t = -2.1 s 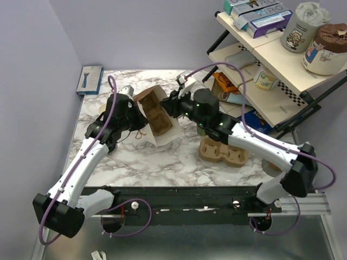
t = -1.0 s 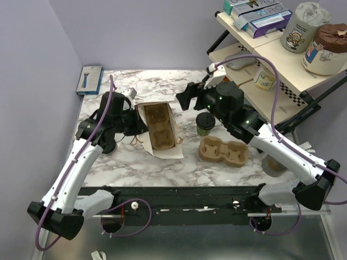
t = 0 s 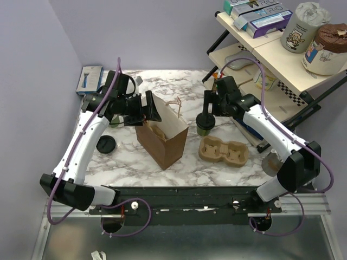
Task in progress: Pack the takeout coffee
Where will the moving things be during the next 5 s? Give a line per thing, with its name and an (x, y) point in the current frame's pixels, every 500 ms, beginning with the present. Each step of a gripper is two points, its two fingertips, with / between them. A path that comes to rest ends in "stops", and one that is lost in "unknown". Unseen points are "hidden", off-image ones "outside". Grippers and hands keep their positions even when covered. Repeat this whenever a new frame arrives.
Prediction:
green coffee cup with black lid: (205, 124) (205, 124) (205, 124) (204, 123) (204, 122) (206, 122) (208, 118) (209, 103) (202, 81) (197, 96) (182, 128)
robot's left gripper: (144, 124)/(161, 120) (130, 123)/(148, 119) (118, 124)/(138, 118) (117, 126)/(136, 120) (115, 126)/(135, 120) (113, 127)/(133, 120) (113, 129)/(132, 122) (111, 123)/(130, 115) (117, 104)/(135, 98) (131, 105)/(144, 104) (135, 106)/(140, 105)
robot's right gripper: (205, 112)/(222, 112) (213, 117)/(222, 119) (211, 120)/(218, 121) (211, 118)/(215, 119) (212, 118)/(214, 118) (214, 117)/(215, 117) (216, 115)/(218, 115) (222, 103)/(223, 103) (218, 75)/(219, 75) (215, 79)/(215, 79) (213, 84)/(213, 84)

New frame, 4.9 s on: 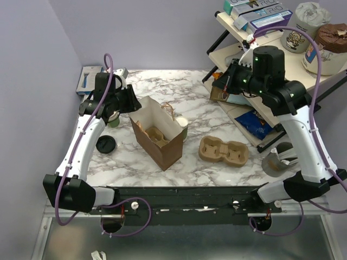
brown paper bag: (159, 133) (157, 124) (154, 118) (151, 114) stops
brown pulp cup carrier: (157, 140) (156, 129) hidden hidden hidden hidden hidden hidden hidden hidden hidden
green coffee cup with black lid: (181, 129) (190, 122) (190, 118) (189, 115) (193, 116) (196, 116) (197, 114) (192, 121) (188, 128) (189, 128) (191, 128)
robot's left gripper: (136, 106)/(141, 105) (132, 106)/(134, 105) (123, 110)/(136, 108) (116, 109)/(135, 106) (112, 111)/(131, 108) (112, 113)/(131, 109) (111, 114)/(131, 110) (109, 115)/(128, 111) (111, 114)/(130, 110) (112, 118)/(130, 114) (112, 120)/(130, 115)
robot's right gripper: (214, 83)/(214, 83) (197, 106)/(211, 103) (187, 114)/(199, 105) (181, 111)/(191, 103) (184, 115)/(193, 109) (192, 116)/(198, 112) (198, 114)/(201, 113) (198, 118)/(200, 120) (194, 122)/(196, 124) (193, 120)/(202, 126) (195, 110)/(209, 105)

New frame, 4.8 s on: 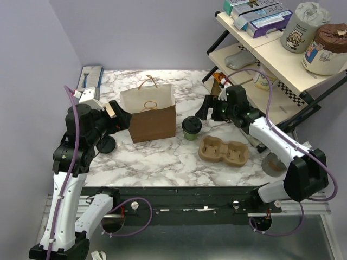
robot's left gripper: (112, 118)/(130, 114) (111, 123)/(130, 117) (111, 124)/(130, 118) (111, 126)/(130, 120) (111, 126)/(130, 120) (109, 125)/(128, 118) (107, 125)/(125, 119) stops
robot's right gripper: (196, 115)/(211, 116) (198, 122)/(209, 115) (194, 123)/(203, 117) (195, 121)/(200, 118) (194, 121)/(199, 119) (195, 120)/(199, 119) (197, 119)/(201, 119) (203, 111)/(203, 111) (198, 114)/(203, 110) (195, 115)/(200, 112) (195, 116)/(195, 116)

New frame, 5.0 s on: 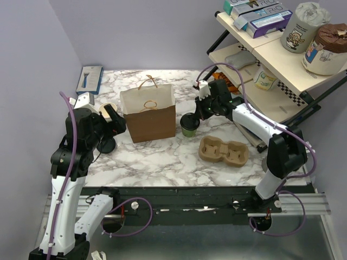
brown paper bag: (150, 114) (150, 114) (150, 114) (150, 114) (153, 114) (160, 117) (168, 122) (172, 125) stops
green coffee cup with black lid: (190, 125) (193, 119) (199, 93) (187, 75) (174, 82) (170, 93) (166, 106) (163, 113) (160, 117) (159, 121) (158, 122)
robot's left gripper: (106, 126)/(124, 119) (105, 126)/(124, 119) (99, 123)/(118, 115) (107, 110)/(125, 100) (127, 108)/(132, 105) (142, 109)/(142, 109) (145, 118)/(151, 114) (133, 120)/(147, 109) (130, 119)/(145, 110) (133, 121)/(148, 111) (134, 123)/(149, 114)
robot's right gripper: (195, 116)/(195, 116) (200, 112)/(200, 112) (212, 85)/(212, 85) (204, 63)/(204, 63) (186, 76)/(186, 76) (185, 85)/(185, 85) (180, 102)/(180, 102) (172, 103)/(172, 103) (171, 107)/(171, 107) (169, 113)/(169, 113) (169, 116)/(169, 116)

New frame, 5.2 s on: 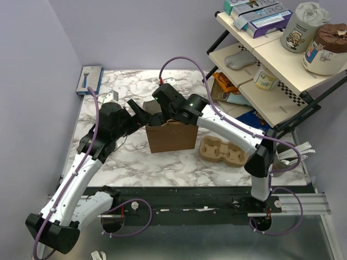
robot's left gripper: (136, 123)/(151, 115) (143, 123)/(157, 115) (143, 125)/(157, 117) (142, 126)/(156, 118) (142, 126)/(156, 119) (142, 124)/(156, 117) (140, 124)/(155, 117) (136, 119)/(151, 113) (132, 114)/(148, 108) (131, 119)/(148, 115) (131, 122)/(148, 117)
robot's right gripper: (168, 117)/(168, 117) (167, 121)/(167, 121) (166, 123)/(166, 123) (165, 123)/(165, 123) (162, 123)/(167, 121) (162, 119)/(170, 117) (163, 106)/(177, 103) (174, 91)/(195, 89) (246, 119)/(264, 129) (258, 133)/(274, 145) (272, 139)/(283, 148)

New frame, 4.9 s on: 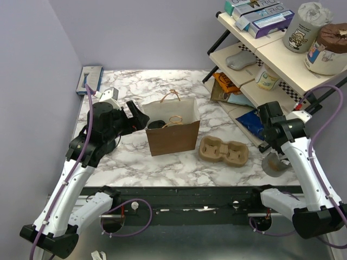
white wrapped straw: hidden hidden hidden hidden (286, 149) (282, 147) (267, 124) (237, 113) (212, 102) (199, 104) (194, 114)
robot's right gripper: (272, 137)/(284, 148) (273, 143)/(279, 148) (272, 144)/(277, 148) (275, 146)/(275, 146) (282, 132)/(282, 132) (288, 124)/(288, 124) (274, 120)/(274, 120) (226, 102)/(226, 102) (220, 88)/(220, 88) (208, 100)/(208, 100) (191, 106)/(207, 104)

